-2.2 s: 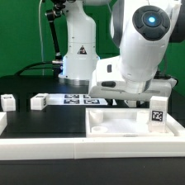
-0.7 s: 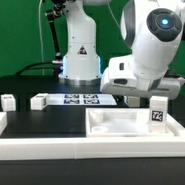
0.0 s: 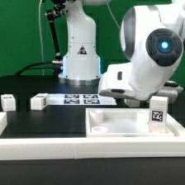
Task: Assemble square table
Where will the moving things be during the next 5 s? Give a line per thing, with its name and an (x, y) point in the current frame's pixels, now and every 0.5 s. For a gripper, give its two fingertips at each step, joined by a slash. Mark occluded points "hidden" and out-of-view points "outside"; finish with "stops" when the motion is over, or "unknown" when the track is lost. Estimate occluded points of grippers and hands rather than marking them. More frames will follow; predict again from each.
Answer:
white table leg with markers: (132, 100) (132, 100) (132, 100) (130, 100) (126, 94) (118, 91) (111, 92) (105, 93) (103, 91) (104, 82) (102, 81)
gripper: (120, 100)/(143, 103) (122, 102)/(145, 104) (121, 101)/(143, 103) (126, 102)/(137, 103) (124, 101)/(134, 102) (114, 87)/(125, 87) (109, 96)/(120, 96) (98, 92)/(110, 92) (96, 91)/(107, 91) (98, 78)/(110, 77) (96, 77)/(108, 77)

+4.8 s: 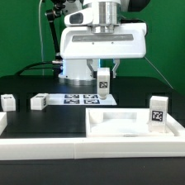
white table leg with markers: (103, 83) (99, 79) (94, 85) (98, 87) (100, 87) (102, 87) (101, 89) (99, 91) (97, 95) (95, 100) (107, 107)
gripper: (97, 78)/(109, 78) (93, 72)/(105, 71) (86, 76)/(99, 77) (93, 77)/(107, 78) (93, 77)/(107, 77) (95, 76)/(110, 76) (95, 76)/(110, 77) (91, 80)/(107, 81) (89, 83)/(105, 84) (86, 89)/(102, 90) (99, 97)/(115, 98)

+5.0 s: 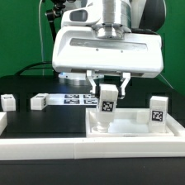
white table leg with markers: (107, 107) (104, 106) (103, 106) (102, 106) (102, 109) (101, 110) stops
gripper: (99, 97)/(115, 98) (96, 95)/(112, 95) (95, 96)/(111, 97) (94, 96)/(110, 98) (96, 101)/(111, 102) (94, 101)/(109, 102) (88, 102)/(116, 105) (85, 102)/(119, 105) (83, 97)/(118, 101) (89, 101)/(123, 102) (86, 103)/(120, 102)

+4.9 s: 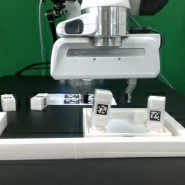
white table leg with markers: (101, 110) (101, 110) (101, 110) (100, 110) (102, 110) (106, 111) (109, 112) (106, 112) (102, 111) (101, 112) (100, 112)
white table leg with markers: (156, 114) (156, 114) (156, 114) (157, 114) (158, 113) (159, 111) stops
gripper: (88, 103)/(122, 102) (82, 100)/(117, 99) (89, 99)/(108, 99) (91, 99)/(106, 99) (92, 99)/(107, 100) (96, 100)/(108, 101) (105, 99)/(111, 101) (104, 98)/(114, 103) (98, 99)/(121, 103) (92, 100)/(123, 102) (84, 101)/(119, 101)

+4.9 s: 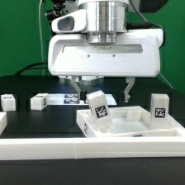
white table leg with markers: (100, 112) (100, 112) (101, 112) (102, 112) (101, 113) (103, 113) (106, 113) (108, 113) stops
white square tabletop: (123, 124) (123, 124) (122, 124) (121, 125) (121, 125) (127, 126) (132, 126) stops
white table leg with markers: (160, 111) (160, 111) (159, 112) (156, 113) (156, 113) (161, 115) (165, 116) stops
gripper: (85, 100)/(120, 101) (83, 101)/(118, 101) (84, 101)/(118, 100) (93, 101)/(109, 100) (92, 101)/(107, 101) (95, 101)/(111, 102) (102, 101)/(114, 103) (105, 101)/(114, 103) (103, 101)/(116, 104) (96, 100)/(123, 104) (91, 101)/(125, 102)

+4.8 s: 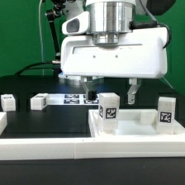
gripper: (94, 101)/(125, 103) (90, 101)/(125, 102) (91, 102)/(126, 102) (98, 101)/(115, 101) (99, 101)/(114, 102) (100, 101)/(114, 102) (102, 101)/(112, 103) (105, 101)/(111, 102) (100, 100)/(117, 103) (99, 100)/(130, 102) (95, 100)/(130, 102)

